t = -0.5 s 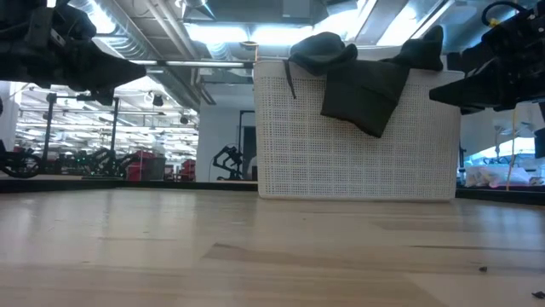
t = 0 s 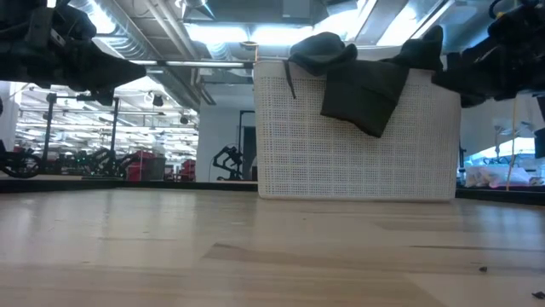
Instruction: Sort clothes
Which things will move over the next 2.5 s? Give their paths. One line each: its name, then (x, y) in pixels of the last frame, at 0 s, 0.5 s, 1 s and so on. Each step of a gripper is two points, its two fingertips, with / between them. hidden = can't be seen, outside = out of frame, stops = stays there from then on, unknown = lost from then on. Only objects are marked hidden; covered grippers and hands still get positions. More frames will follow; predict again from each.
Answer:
dark garment: (364, 78) (364, 78) (351, 78) stops
right gripper: (432, 78)/(434, 83) (423, 75)/(443, 104) (430, 72)/(440, 108) stops

